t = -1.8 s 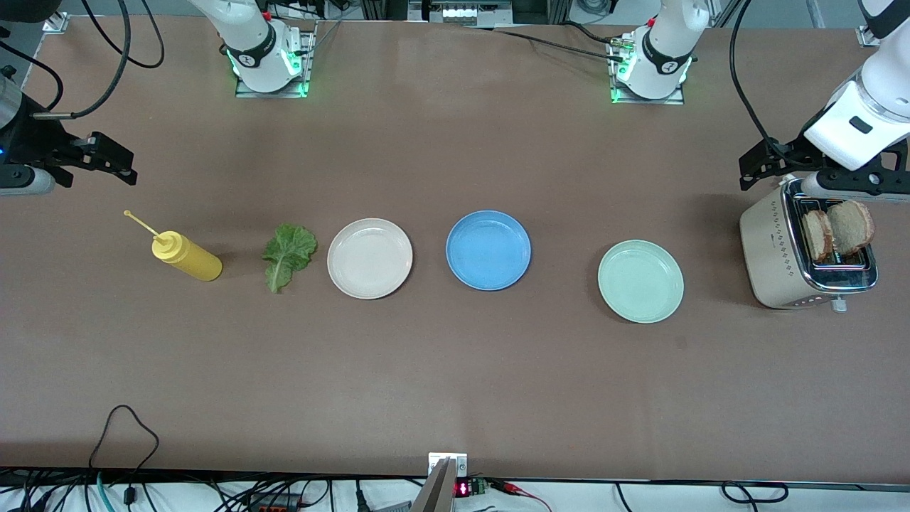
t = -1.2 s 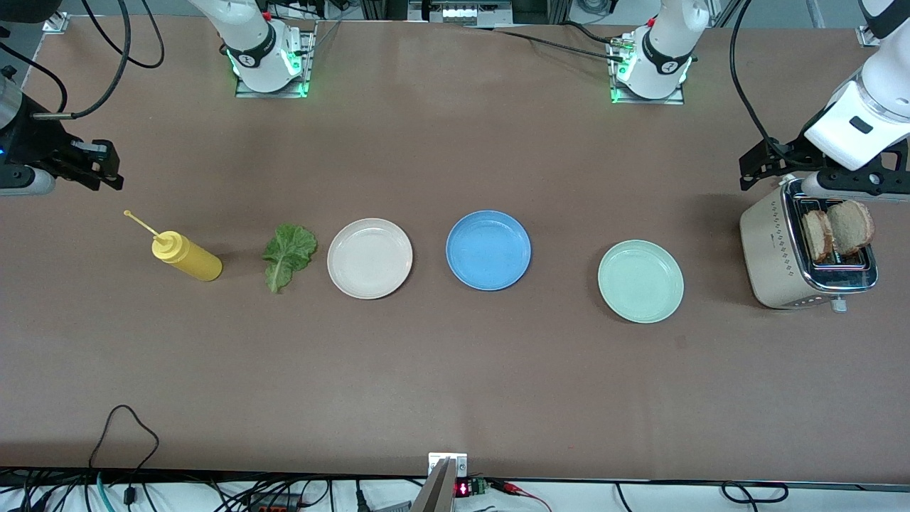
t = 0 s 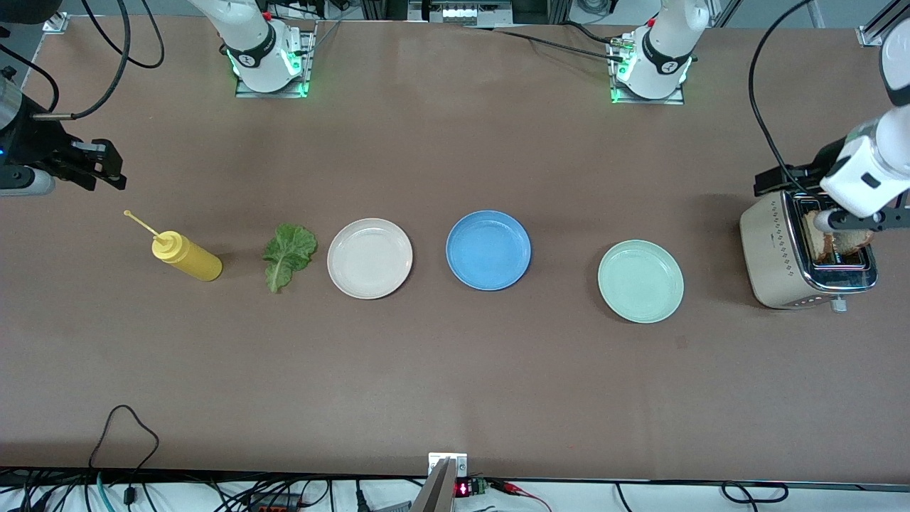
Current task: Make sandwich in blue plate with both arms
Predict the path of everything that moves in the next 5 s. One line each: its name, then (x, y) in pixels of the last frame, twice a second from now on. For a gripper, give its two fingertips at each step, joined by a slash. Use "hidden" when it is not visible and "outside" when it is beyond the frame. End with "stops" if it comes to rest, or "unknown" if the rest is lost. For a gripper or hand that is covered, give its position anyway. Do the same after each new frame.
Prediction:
bread slice: (815, 238) (815, 238) (815, 238) (815, 238) (815, 238) (815, 238) (815, 236) (821, 229) (803, 228) (724, 223) (607, 210)
robot's left gripper: (757, 191)/(810, 189) (790, 203)/(845, 199) (803, 221)/(859, 224) (802, 237)/(856, 242) (798, 231)/(840, 236) (812, 230)/(818, 230) (819, 229)/(823, 230) (837, 216)/(842, 216) (834, 212)/(839, 213) (743, 208)/(746, 209) (622, 199)/(625, 201)
robot's right gripper: (94, 185)/(122, 185) (74, 182)/(132, 181) (103, 186)/(119, 185) (112, 185)/(115, 185) (89, 184)/(132, 183) (88, 184)/(130, 183) (111, 185)/(113, 185) (99, 185)/(124, 185) (84, 181)/(140, 179) (89, 184)/(145, 182) (110, 190)/(165, 186)

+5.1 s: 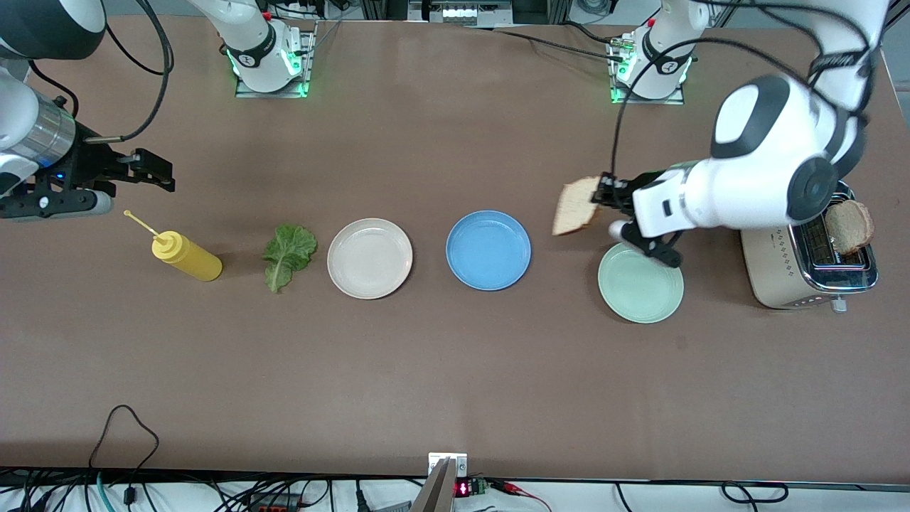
bread slice: (577, 206) (535, 221) (494, 237) (480, 243) (482, 244) (488, 251) stops
robot's left gripper: (593, 198)/(596, 199) (542, 233)/(544, 234) (500, 241)/(501, 242) (497, 237)/(498, 238) (497, 238)/(499, 240) (511, 235)/(526, 252) (579, 211)/(605, 239) (660, 211)/(699, 241) (742, 216)/(801, 243) (745, 228)/(808, 241) (744, 228)/(805, 238)
robot's right gripper: (116, 192)/(170, 187) (153, 212)/(203, 206) (210, 251)/(253, 247) (245, 265)/(284, 263) (261, 279)/(295, 278) (275, 280)/(280, 280) (277, 274)/(279, 273) (324, 262)/(325, 261) (379, 254)/(380, 253) (437, 255)/(438, 253) (480, 266)/(481, 264)

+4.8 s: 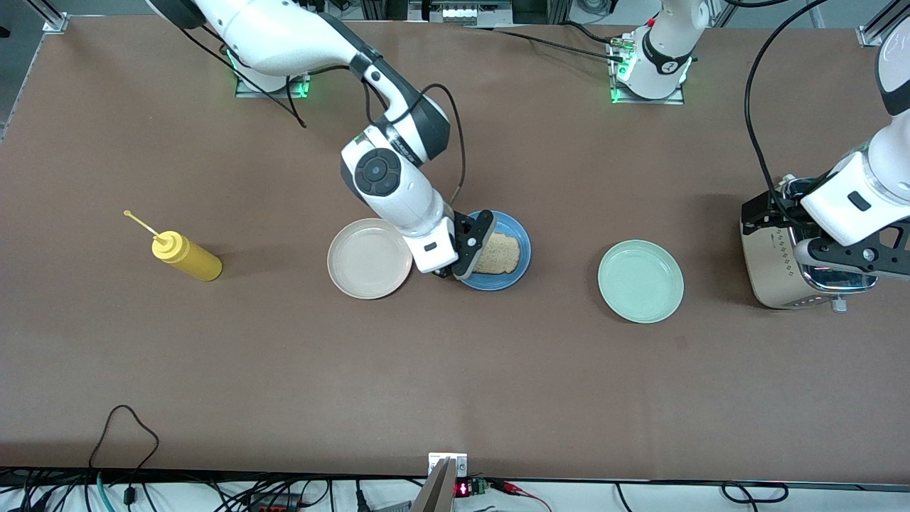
robot's left gripper: (746, 229)/(807, 239) (740, 228)/(801, 238) (740, 228)/(801, 237) (736, 225)/(797, 234) stops
robot's right gripper: (468, 265)/(469, 263) (496, 260)/(497, 258) (498, 265)/(507, 248) (425, 287)/(451, 249) (271, 300)/(308, 260) (168, 283)/(191, 235) (123, 270)/(135, 223) (126, 270)/(138, 229) (143, 279)/(154, 240) (165, 285)/(175, 248) (193, 282)/(199, 244)

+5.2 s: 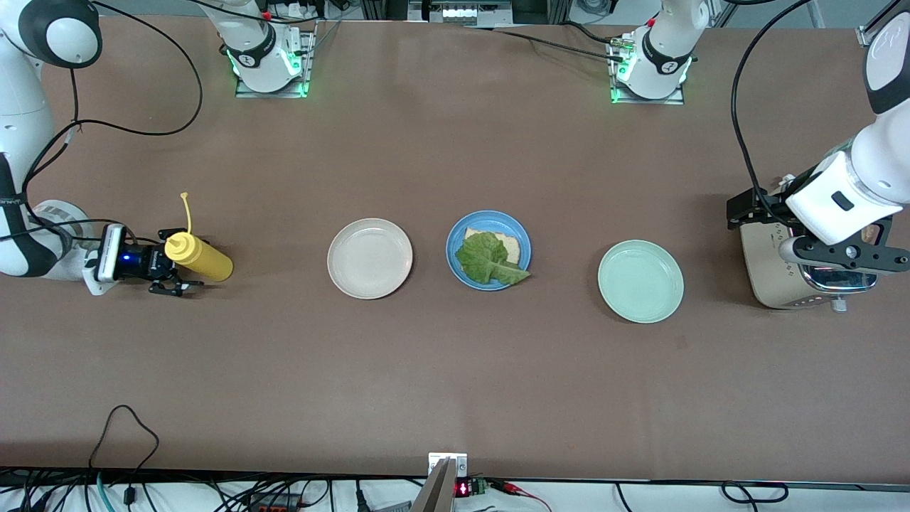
yellow mustard bottle: (199, 256) (201, 259) (230, 263) (282, 268) (335, 273) (377, 266) (412, 253) (383, 258) (353, 263) (319, 266) (268, 262)
robot's right gripper: (202, 281)/(207, 244) (213, 275)/(216, 242) (237, 282)/(236, 263) (275, 301)/(274, 280) (327, 299)/(327, 278) (370, 286)/(372, 265) (406, 272)/(405, 256) (407, 275)/(405, 259) (387, 282)/(387, 265) (315, 282)/(317, 262) (245, 279)/(247, 258)

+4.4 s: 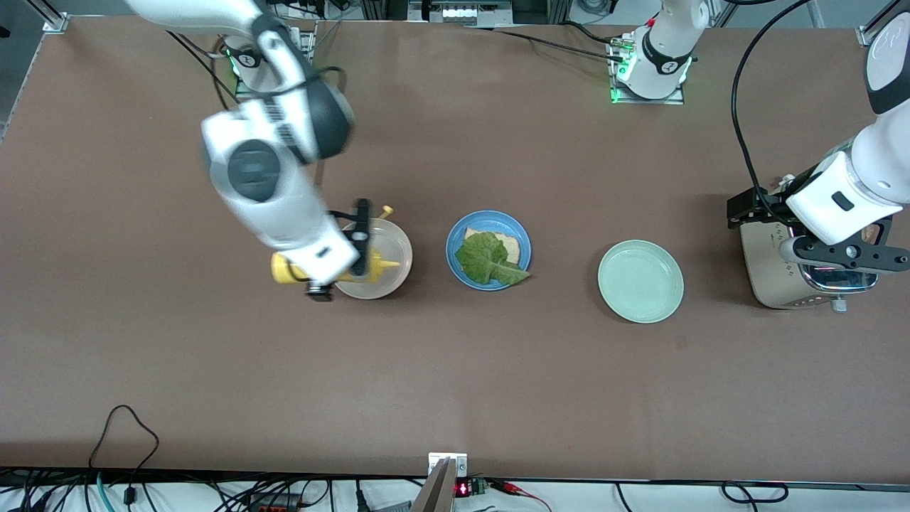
bread slice: (847, 228) (847, 228) (847, 228) (847, 228) (847, 228) (847, 228) (847, 225) (854, 216) (879, 198) (833, 206) (701, 206)
yellow mustard bottle: (330, 267) (279, 263) (227, 259) (204, 258) (218, 261) stops
robot's left gripper: (731, 223)/(791, 230) (732, 223)/(791, 230) (778, 232)/(836, 233) (835, 241)/(887, 239) (851, 233)/(895, 234) (843, 229)/(876, 231) (849, 224)/(857, 225) (863, 213)/(869, 214) (908, 187)/outside (852, 194)/(858, 196) (722, 197)/(728, 200)
robot's right gripper: (333, 284)/(335, 264) (254, 280)/(256, 259) (222, 271)/(224, 251) (226, 271)/(228, 253) (242, 272)/(244, 255) (221, 284)/(226, 250) (174, 275)/(179, 237) (100, 272)/(110, 229) (51, 258)/(78, 213) (52, 244)/(96, 206) (81, 225)/(136, 201)

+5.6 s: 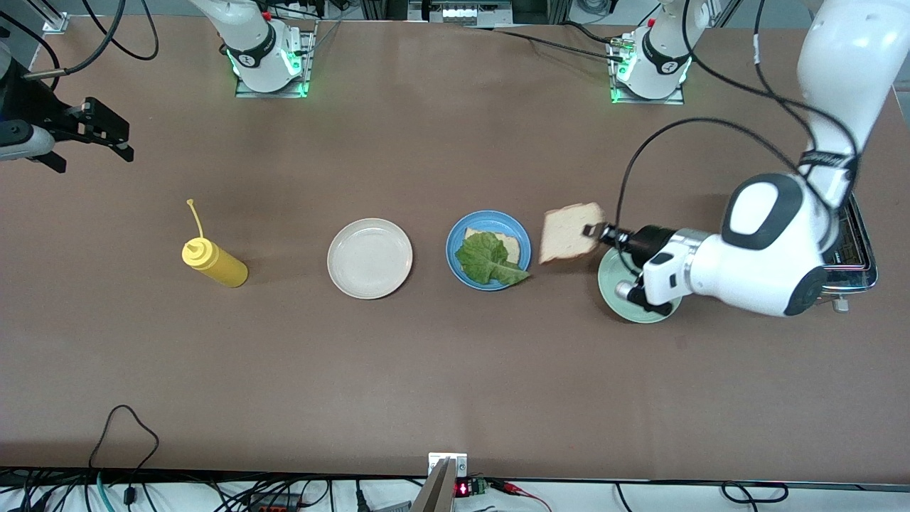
bread slice: (570, 232) (494, 257) (487, 254) (485, 252) (489, 255) stops
robot's left gripper: (585, 229)/(588, 230) (508, 253)/(511, 253) (500, 249)/(502, 250) (498, 247)/(501, 248) (501, 246)/(518, 255) (527, 232)/(548, 246) (574, 217)/(608, 235) (643, 205)/(688, 225) (716, 198)/(773, 208) (739, 179)/(798, 186) (738, 173)/(795, 179)
robot's right gripper: (67, 168)/(129, 158) (75, 166)/(135, 163) (74, 168)/(134, 166) (73, 170)/(132, 169) (74, 170)/(133, 169) (74, 171)/(134, 170) (74, 176)/(133, 175) (68, 178)/(127, 178) stops

